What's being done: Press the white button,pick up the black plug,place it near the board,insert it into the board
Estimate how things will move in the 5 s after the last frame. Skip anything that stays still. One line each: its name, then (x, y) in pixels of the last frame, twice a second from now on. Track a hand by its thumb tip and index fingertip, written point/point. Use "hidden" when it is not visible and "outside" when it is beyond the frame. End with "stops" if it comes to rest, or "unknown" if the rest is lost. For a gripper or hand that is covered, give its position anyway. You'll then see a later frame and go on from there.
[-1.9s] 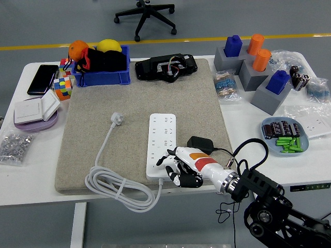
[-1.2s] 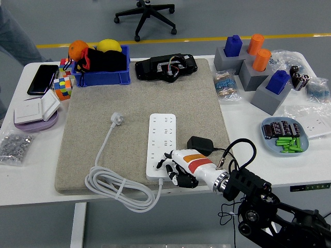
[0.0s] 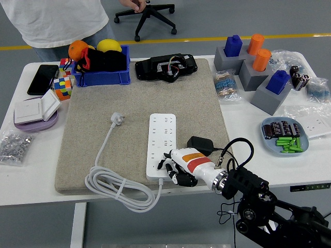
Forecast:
black power adapter plug: (200, 146) (200, 146) (200, 146) (200, 146) (200, 146) (200, 146) (200, 145) (197, 143) (181, 140) (172, 149) (172, 153)
white and black robot hand: (167, 164)/(158, 168) (169, 162)/(161, 168) (170, 163)/(161, 169) (164, 147)/(154, 151) (190, 131)/(183, 123) (188, 159)/(192, 128) (191, 157)/(194, 131) (192, 151)/(192, 131) (178, 148)/(177, 127) (170, 158)/(175, 131) (169, 161)/(175, 134)
human hand on the left: outside (35, 20)/(35, 29) (53, 19)/(52, 25) (56, 34)/(54, 37) (59, 37)/(57, 39) (53, 35)/(51, 37) (50, 30)/(48, 32) (50, 31)/(48, 34) (49, 32)/(48, 35) (50, 33)/(48, 36) (52, 34)/(50, 36)
human hand with watch on the right: (138, 9)/(140, 12) (143, 88)/(172, 96) (147, 120)/(178, 123) stops

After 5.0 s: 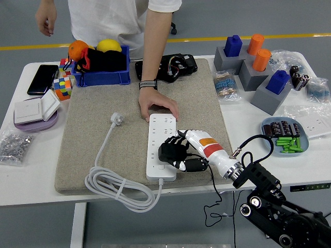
white and black robot hand: (169, 161)/(175, 134) (171, 160)/(176, 133) (170, 159)/(176, 132) (171, 159)/(176, 132) (171, 159)/(176, 132) (169, 162)/(173, 137) (166, 161)/(170, 136) (167, 162)/(171, 137) (165, 163)/(169, 138) (164, 173)/(163, 136) (165, 168)/(163, 130)
human hand on the left: (52, 34)/(50, 36) (52, 34)/(50, 36) (52, 34)/(50, 37) (52, 34)/(50, 37) (51, 34)/(50, 37) (51, 34)/(49, 37) (52, 35)/(50, 37) (52, 35)/(50, 38) (52, 33)/(50, 35) (28, 4)/(24, 8) (31, 10)/(29, 13)

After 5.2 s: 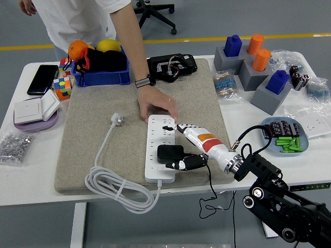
white and black robot hand: (166, 166)/(163, 128) (178, 143)/(179, 105) (225, 119)/(237, 85) (268, 106)/(287, 78) (294, 101)/(316, 79) (306, 99)/(329, 81) (311, 97)/(330, 80) (317, 99)/(330, 81) (317, 103)/(330, 85) stops
human hand with watch on the right: (147, 122)/(176, 121) (147, 122)/(176, 120) (138, 107)/(164, 105) (122, 86)/(145, 85) outside outside outside outside outside outside outside

